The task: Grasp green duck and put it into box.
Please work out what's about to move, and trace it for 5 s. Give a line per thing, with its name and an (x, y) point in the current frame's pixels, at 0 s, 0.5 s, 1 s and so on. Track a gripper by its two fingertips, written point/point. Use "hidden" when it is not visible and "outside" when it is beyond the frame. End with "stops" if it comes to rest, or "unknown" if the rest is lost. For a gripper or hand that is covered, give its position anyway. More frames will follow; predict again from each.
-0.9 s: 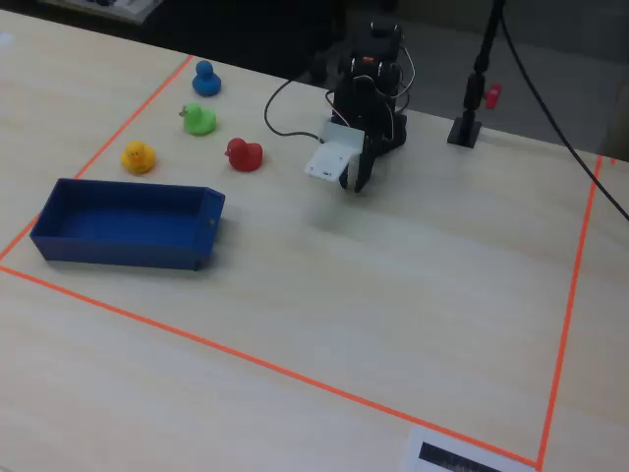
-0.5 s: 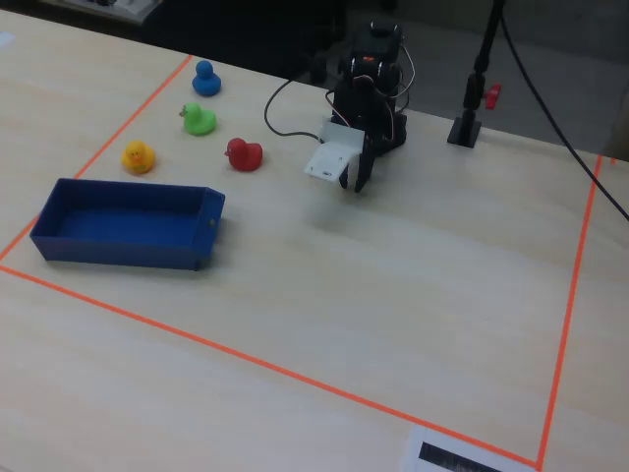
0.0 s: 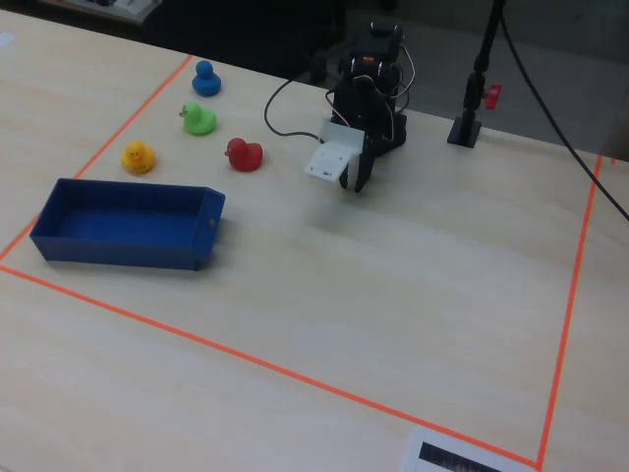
green rubber duck: (199, 120) (199, 120) (199, 120) (199, 120) (199, 120) (199, 120) (199, 120) (199, 120) (199, 120) (200, 117) (197, 105)
gripper: (347, 190)/(352, 192) (347, 190)/(352, 192) (347, 190)/(352, 192) (346, 190)/(354, 193) (344, 188)/(344, 188) (272, 149)/(273, 151) (149, 83)/(144, 96) (182, 94)/(172, 114) (193, 102)/(183, 123) (197, 109)/(190, 129) (190, 103)/(189, 107)

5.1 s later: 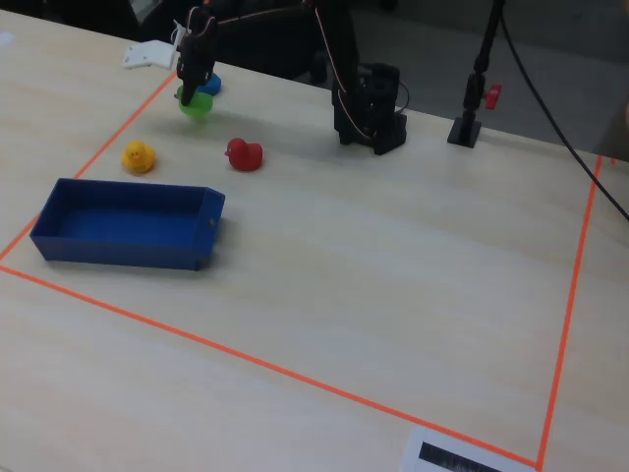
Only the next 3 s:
green rubber duck: (196, 102) (156, 103) (149, 159) (142, 215) (157, 226) stops
gripper: (185, 98)/(184, 102) (145, 103)/(144, 105) (132, 183)/(133, 187) (131, 207)/(133, 216) (135, 167)/(136, 174) (305, 146)/(305, 146) (338, 182)/(338, 182)

